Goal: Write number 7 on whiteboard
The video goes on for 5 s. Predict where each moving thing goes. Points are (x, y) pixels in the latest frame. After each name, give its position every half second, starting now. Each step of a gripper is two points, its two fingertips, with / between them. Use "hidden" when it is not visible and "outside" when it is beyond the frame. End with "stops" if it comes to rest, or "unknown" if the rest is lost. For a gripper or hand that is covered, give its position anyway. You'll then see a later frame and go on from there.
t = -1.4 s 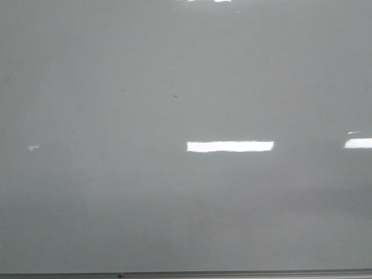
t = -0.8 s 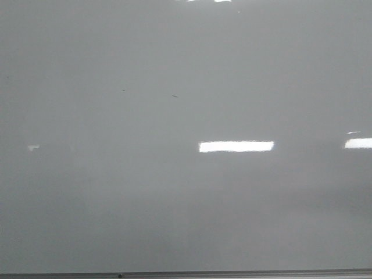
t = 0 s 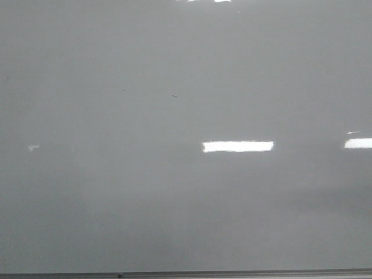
black whiteboard marker with red attachment: hidden hidden hidden hidden hidden hidden hidden hidden (38, 50) (71, 43) (71, 43)
left gripper: outside outside outside outside outside outside outside outside (50, 89)/(34, 70) (80, 88)/(57, 52) (80, 89)/(57, 52)
right gripper: outside outside outside outside outside outside outside outside outside (360, 13)/(347, 1) (203, 23)/(182, 8)

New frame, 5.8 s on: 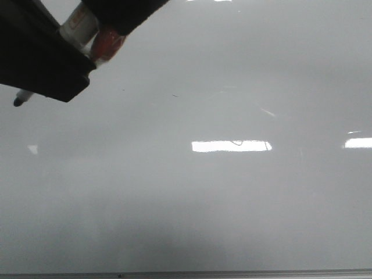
black whiteboard marker with red attachment: (79, 33) (97, 30) (227, 14) (212, 30) (147, 57) (160, 67) (193, 112) (193, 90) (160, 47) (115, 45) (69, 43)
left gripper: (90, 73)/(67, 36) (85, 78)/(74, 38) outside outside outside outside outside outside outside outside (53, 67)/(41, 45)
right gripper: (123, 31)/(96, 12) (140, 29)/(114, 10) (256, 14)/(245, 2) (231, 32)/(223, 16) (156, 57)/(149, 43) (169, 68)/(162, 54) (202, 114)/(194, 100) (211, 89)/(199, 73) (190, 44)/(174, 25) (153, 43)/(132, 23) (116, 41)/(90, 22)

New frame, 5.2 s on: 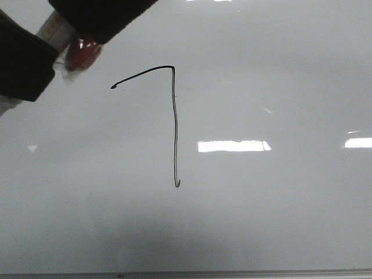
black whiteboard marker with red attachment: (51, 42) (9, 31) hidden hidden hidden hidden hidden hidden hidden hidden hidden
left gripper: (53, 67)/(41, 45) (4, 62)/(2, 46) outside outside outside outside outside outside outside outside outside

